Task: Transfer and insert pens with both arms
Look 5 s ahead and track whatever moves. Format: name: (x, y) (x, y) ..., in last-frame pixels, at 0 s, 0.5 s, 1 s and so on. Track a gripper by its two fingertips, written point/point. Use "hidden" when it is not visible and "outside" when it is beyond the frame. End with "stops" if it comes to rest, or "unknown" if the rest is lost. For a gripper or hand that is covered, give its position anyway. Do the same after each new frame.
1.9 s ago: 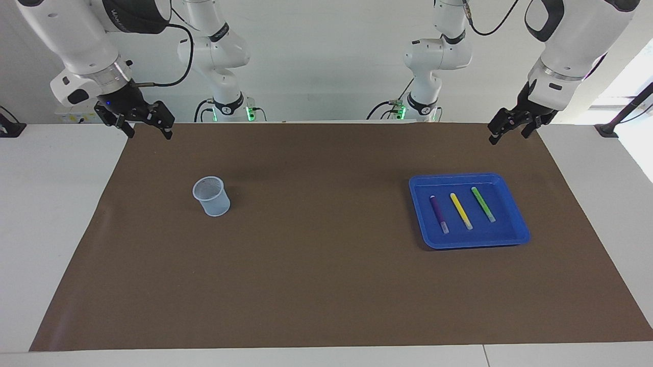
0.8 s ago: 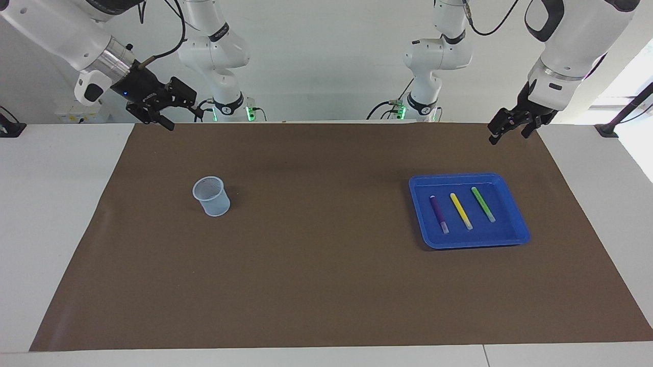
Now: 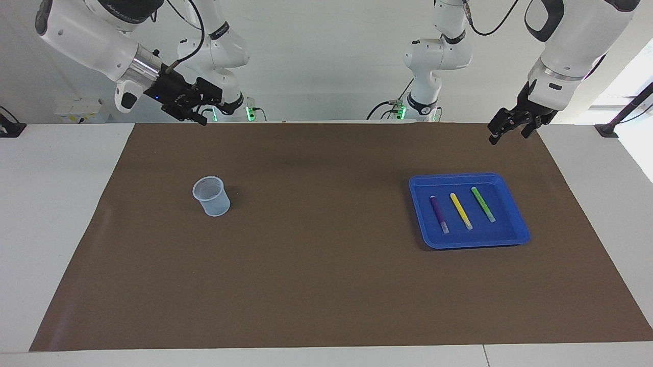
robot's left gripper: (493, 142)/(522, 136) (491, 142)/(521, 136) (490, 144)/(520, 137) (495, 159)/(523, 153) (483, 183)/(507, 178) (476, 199)/(497, 194) (474, 207)/(493, 203) (477, 210)/(492, 207) (482, 212)/(487, 211) (484, 212)/(489, 211) (489, 201)/(493, 200)
robot's right gripper: (227, 128)/(248, 116) (234, 134)/(253, 123) (256, 149)/(274, 139) (279, 165)/(298, 157) (292, 172)/(308, 167) (293, 172)/(309, 167) (292, 173)/(308, 168) (293, 172)/(309, 166) (298, 171)/(314, 166) stops

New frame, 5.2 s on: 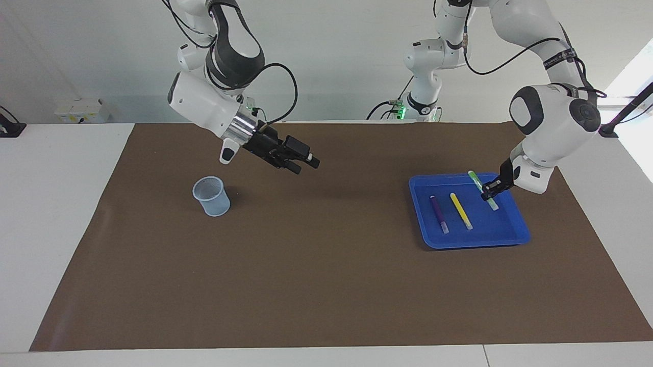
green pen: (483, 191) (431, 173) (397, 169) (382, 169) (376, 168) (370, 167) (372, 167) (364, 170) (344, 173) (248, 169) (205, 176)
robot's left gripper: (480, 196)/(484, 194) (432, 180)/(434, 176) (403, 178)/(403, 174) (387, 177)/(386, 172) (375, 175)/(375, 171) (375, 176)/(375, 171) (378, 176)/(378, 172) (377, 178)/(376, 169) (385, 185)/(382, 160) (409, 188)/(411, 166) (451, 192)/(462, 178)
robot's right gripper: (302, 171)/(319, 165) (320, 166)/(339, 159) (339, 160)/(359, 152) (345, 160)/(368, 149) (353, 162)/(372, 153) (355, 163)/(371, 155) (360, 163)/(365, 161) (361, 163)/(365, 161) (297, 166)/(302, 163) (210, 164)/(215, 161) (192, 170)/(198, 167)

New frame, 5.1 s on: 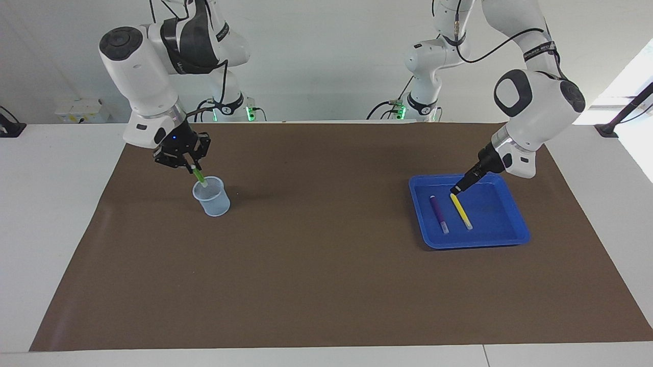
green pen: (200, 177) (203, 183) (207, 189) (212, 196) stops
yellow pen: (461, 211) (461, 211) (461, 211) (461, 211) (461, 211) (461, 211) (462, 208) (462, 197) (421, 185) (390, 172) (379, 166)
robot's left gripper: (453, 192)/(466, 179) (456, 200)/(478, 192) (456, 213)/(478, 207) (452, 216)/(471, 212) (456, 217)/(468, 214) (461, 216)/(465, 215) (463, 214)/(468, 213) (459, 202)/(462, 200) (421, 193)/(422, 189) (387, 178)/(387, 173) (379, 171)/(380, 167)
robot's right gripper: (193, 171)/(199, 169) (199, 180)/(204, 178) (190, 181)/(211, 173) (231, 161)/(261, 150) (294, 144)/(321, 139) (309, 145)/(333, 141) (322, 143)/(346, 140) (327, 140)/(350, 137) (341, 142)/(362, 137) (342, 148)/(363, 143) (348, 148)/(368, 142)

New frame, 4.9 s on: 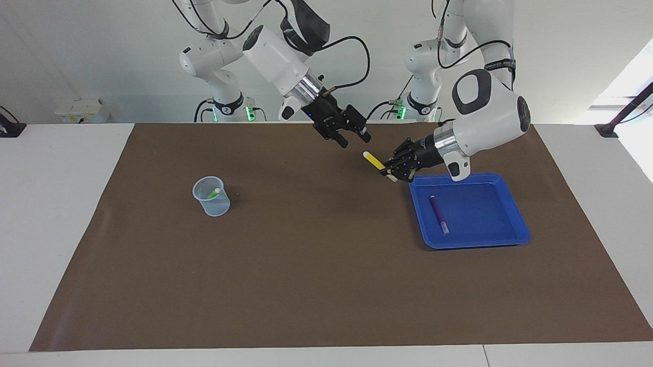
yellow pen: (380, 166) (375, 163) (374, 163) (372, 162) (372, 162) (372, 162) (372, 163) (371, 163) (319, 164) (247, 166) (208, 170)
robot's left gripper: (380, 172)/(380, 167) (375, 170)/(376, 165) (375, 170)/(376, 165) (374, 169)/(375, 165) (374, 169)/(374, 165) (374, 169)/(375, 165) (374, 169)/(375, 165) (374, 171)/(375, 164) (377, 179)/(379, 153) (379, 180)/(382, 156) (394, 186)/(404, 166)
robot's right gripper: (348, 148)/(368, 142) (350, 152)/(366, 147) (353, 152)/(367, 147) (354, 152)/(367, 147) (356, 151)/(366, 148) (356, 152)/(366, 149) (359, 152)/(363, 151) (358, 152)/(363, 151) (327, 160)/(332, 159) (231, 153)/(237, 150) (197, 162)/(203, 160)

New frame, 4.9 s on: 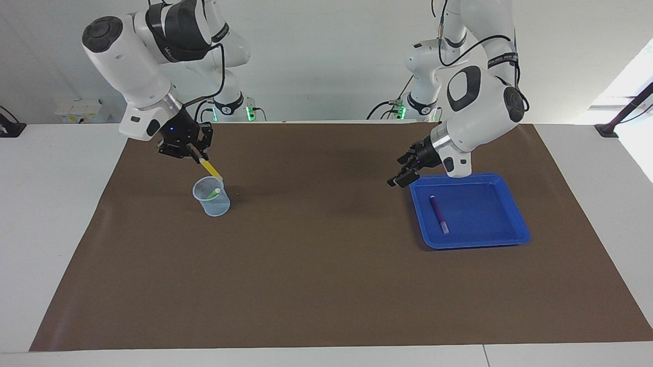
yellow pen: (209, 167) (205, 178) (206, 182) (205, 189) stops
purple pen: (439, 214) (439, 214) (439, 214) (439, 214) (439, 214) (439, 214) (440, 214) (443, 215) (447, 216) (452, 209) (441, 195)
robot's left gripper: (390, 184)/(399, 164) (412, 190)/(424, 172) (435, 194)/(450, 181) (437, 200)/(460, 193) (431, 208)/(452, 205) (432, 212)/(448, 210) (433, 214)/(449, 212) (440, 215)/(444, 215) (442, 216)/(446, 216) (449, 210)/(454, 209) (439, 196)/(442, 194)
robot's right gripper: (199, 161)/(205, 159) (193, 170)/(199, 167) (196, 175)/(202, 172) (184, 175)/(212, 163) (232, 165)/(259, 154) (283, 160)/(309, 152) (317, 152)/(340, 147) (332, 147)/(354, 144) stops

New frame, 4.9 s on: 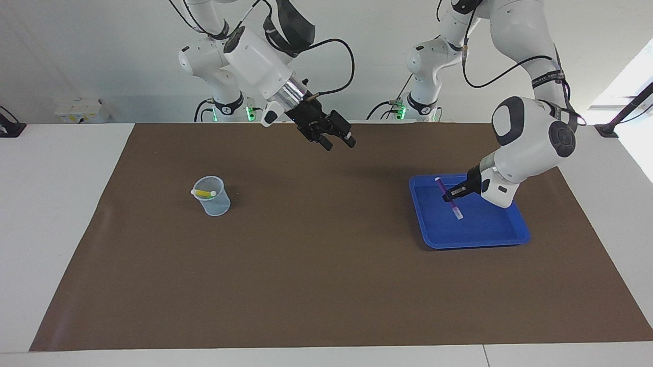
purple pen: (449, 199) (415, 184) (396, 176) (393, 175) (391, 174) (383, 171) (381, 170) (383, 171) (358, 165) (320, 156) (239, 154)
robot's left gripper: (445, 199)/(448, 198) (413, 186)/(415, 182) (392, 178)/(393, 174) (392, 179)/(393, 174) (390, 178)/(391, 173) (380, 174)/(381, 169) (381, 174)/(382, 170) (383, 175)/(384, 171) (382, 177)/(383, 169) (384, 186)/(387, 159) (384, 187)/(388, 161)
robot's right gripper: (331, 149)/(352, 146) (347, 152)/(366, 146) (352, 151)/(372, 145) (355, 154)/(375, 149) (361, 160)/(379, 155) (368, 164)/(383, 160) (369, 165)/(382, 162) (372, 167)/(376, 166) (372, 166)/(376, 165) (311, 153)/(316, 151) (233, 152)/(239, 150)

